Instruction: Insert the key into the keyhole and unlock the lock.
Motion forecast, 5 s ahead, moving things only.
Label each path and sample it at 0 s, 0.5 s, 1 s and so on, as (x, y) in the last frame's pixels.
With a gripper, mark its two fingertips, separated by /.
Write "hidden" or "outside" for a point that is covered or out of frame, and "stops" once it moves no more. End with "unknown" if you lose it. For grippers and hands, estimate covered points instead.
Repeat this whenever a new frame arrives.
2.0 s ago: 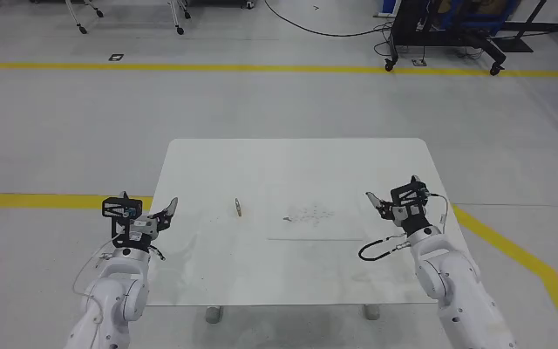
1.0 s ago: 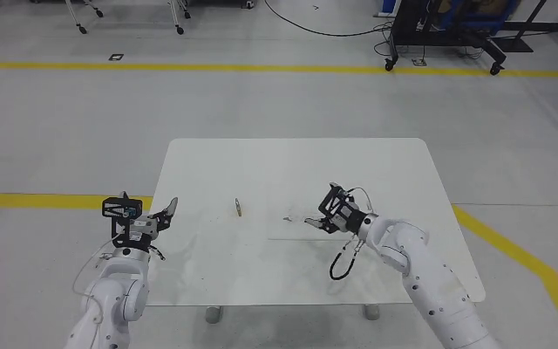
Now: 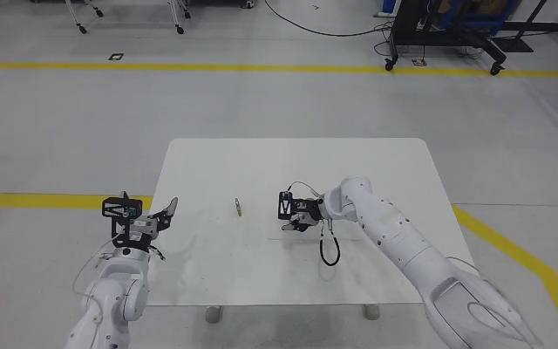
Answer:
small silver key: hidden hidden hidden hidden (291, 212) (290, 209) (289, 207) (291, 205) (288, 196) (295, 193) (287, 187)
robot's left gripper: (126, 194)/(182, 200) (126, 194)/(182, 200) (126, 194)/(182, 200) (175, 179)/(226, 202) (234, 179)/(271, 214) (247, 178)/(278, 214) (251, 179)/(279, 214) (222, 160)/(262, 193) (223, 166)/(261, 190) (239, 173)/(262, 192) (259, 184)/(263, 200)
robot's right gripper: (283, 231)/(284, 211) (278, 216)/(278, 216) (280, 207)/(280, 207) (279, 209)/(280, 208) (290, 210)/(290, 210) (284, 208)/(284, 208) (288, 206)/(288, 205) (290, 205)/(290, 204) (289, 193)/(289, 193) (300, 184)/(301, 183) (295, 177)/(295, 177)

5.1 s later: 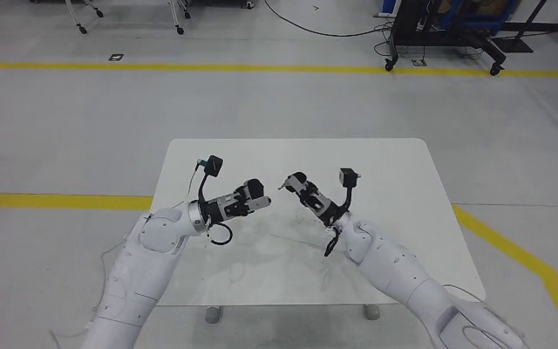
small silver key: (282, 186) (276, 186) (274, 187) (273, 187) (272, 185) (267, 180) (267, 185) (281, 221) (284, 230) (285, 228) (287, 222)
robot's left gripper: (262, 186)/(267, 202) (268, 186)/(275, 197) (271, 186)/(276, 192) (273, 188)/(274, 188) (273, 188)/(273, 188) (268, 180)/(268, 180) (265, 186)/(266, 186) (280, 227)/(280, 227) (282, 231)/(282, 231) (283, 230)/(283, 230) (281, 221)/(282, 222)
robot's right gripper: (288, 176)/(288, 176) (281, 175)/(281, 175) (277, 178)/(277, 178) (276, 178)/(276, 178) (279, 176)/(278, 175) (286, 184)/(282, 176) (294, 195)/(300, 182) (293, 232)/(298, 216) (283, 233)/(285, 224) (285, 227)/(286, 224) (287, 223)/(287, 223)

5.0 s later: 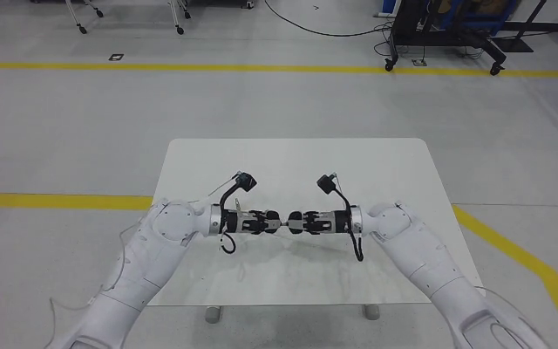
small silver key: (286, 224) (312, 195) (336, 175) (336, 175) (336, 175) (336, 175) (336, 175) (318, 177) (301, 179) (294, 180) (287, 181)
brass padlock: (238, 208) hidden hidden (238, 208) (239, 208) (241, 208) (253, 194) (258, 188) (262, 181) (266, 174) (268, 168)
robot's left gripper: (281, 223)/(282, 223) (258, 188)/(270, 202) (223, 189)/(261, 201) (217, 200)/(256, 210) (225, 200)/(253, 208) (240, 203)/(241, 203) (251, 185)/(251, 186) (261, 181)/(261, 181) (263, 177)/(263, 177) (271, 163)/(271, 162) (271, 157)/(271, 157)
robot's right gripper: (286, 224)/(286, 224) (319, 192)/(319, 192) (339, 177)/(339, 177) (339, 177)/(339, 177) (339, 177)/(339, 177) (339, 177)/(339, 177) (339, 177)/(339, 177) (332, 177)/(332, 176) (308, 179)/(308, 179) (293, 183)/(293, 183) (290, 181)/(290, 181)

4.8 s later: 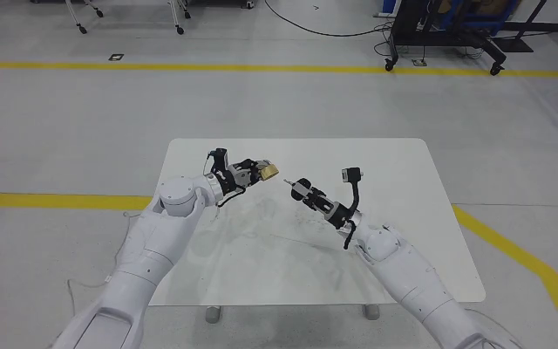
small silver key: (289, 182) (282, 179) (280, 177) (281, 174) (282, 172) (278, 172) (277, 171) (278, 172) (279, 173) (280, 175) (285, 174)
robot's right gripper: (293, 183)/(293, 183) (284, 180)/(284, 180) (283, 177)/(283, 177) (284, 174)/(284, 174) (283, 172)/(283, 172) (279, 171)/(282, 178) (290, 171)/(274, 191) (279, 173)/(273, 181) (279, 173)/(278, 175) (278, 176)/(277, 176) (288, 172)/(288, 172)

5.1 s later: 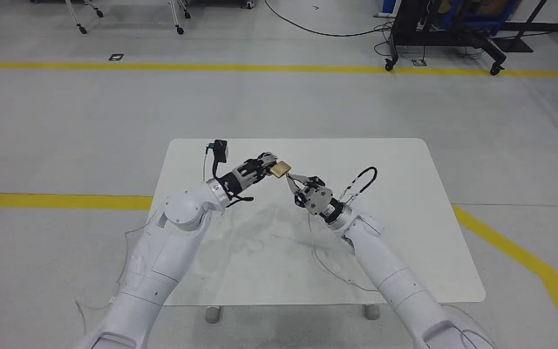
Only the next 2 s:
small silver key: (286, 174) (269, 185) (303, 212) (301, 217) (297, 216)
brass padlock: (277, 167) (269, 173) (296, 205) (294, 210) (294, 209)
robot's left gripper: (276, 156)/(276, 156) (275, 157)/(275, 156) (296, 196)/(296, 196) (292, 204)/(292, 204) (282, 198)/(312, 200)
robot's right gripper: (287, 173)/(286, 173) (334, 154)/(301, 180) (396, 155)/(347, 174) stops

